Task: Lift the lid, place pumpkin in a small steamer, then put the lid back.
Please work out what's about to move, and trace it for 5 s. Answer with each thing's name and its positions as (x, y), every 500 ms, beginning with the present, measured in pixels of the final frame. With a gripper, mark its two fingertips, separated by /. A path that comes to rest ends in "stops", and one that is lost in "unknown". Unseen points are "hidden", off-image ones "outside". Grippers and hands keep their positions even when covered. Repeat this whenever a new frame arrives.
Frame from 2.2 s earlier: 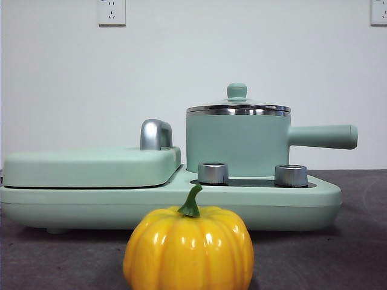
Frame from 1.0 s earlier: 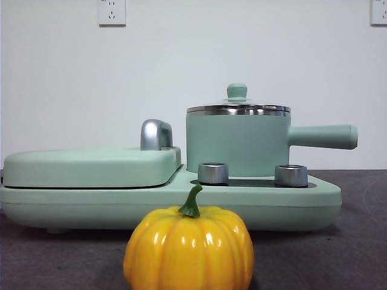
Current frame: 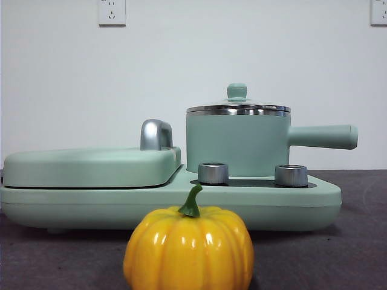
glass lid with green knob: (238, 103) (238, 103) (238, 103) (238, 103) (238, 103) (238, 103) (238, 103) (239, 95) (227, 67) (164, 39) (117, 25)
left gripper: outside outside (72, 17)/(99, 0) (138, 40)/(170, 4) (195, 65)/(229, 40) (217, 88)/(253, 75) (225, 100)/(257, 95) (235, 90)/(252, 87) (222, 58)/(241, 54) (160, 26)/(179, 24) (112, 13)/(132, 11)
right gripper: outside outside outside outside outside outside outside outside outside (204, 2)/(273, 72) (160, 93)/(248, 136)

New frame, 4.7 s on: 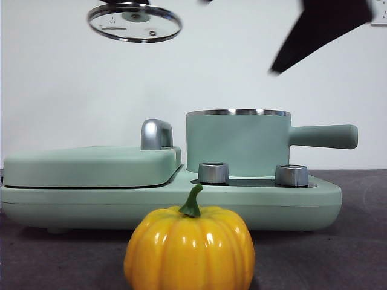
glass lid with green knob: (135, 22) (106, 27) stops
yellow pumpkin: (189, 251) (189, 251) (183, 254) (187, 253) (192, 232) (184, 81) (221, 84) hidden hidden hidden hidden
left gripper: (131, 10)/(151, 7) (102, 15)/(122, 13) stops
right gripper: (204, 2)/(273, 72) (133, 149)/(233, 176) (114, 240)/(221, 239) (127, 276)/(225, 252) (135, 240)/(225, 222) (143, 78)/(221, 87) (191, 82)/(248, 88) (208, 116)/(256, 119) (212, 148)/(256, 149) (209, 154)/(254, 154) (204, 155)/(252, 154)

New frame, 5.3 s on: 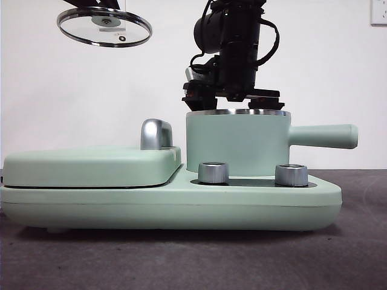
glass lid with green knob: (105, 27) (105, 27) (106, 26) (128, 23) (174, 29) (215, 54) (233, 87) (238, 93) (244, 98) (243, 100) (241, 102)
left gripper: (101, 15)/(121, 13) (101, 15)/(121, 13) (102, 15)/(122, 12) (124, 9)/(144, 7) (168, 15)/(189, 12) (208, 41)/(229, 38) (228, 74)/(249, 72) (232, 81)/(254, 79) (237, 90)/(259, 87) (238, 95)/(257, 92) (235, 98)/(256, 95)
right gripper: (202, 155)/(254, 154) (202, 108)/(250, 110) (227, 2)/(279, 17) outside outside outside outside outside outside outside outside

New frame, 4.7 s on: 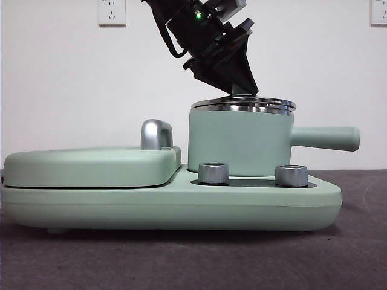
left gripper: (238, 96)/(257, 93) (233, 99)/(256, 97) (214, 67)/(244, 55) outside outside outside outside outside outside outside outside

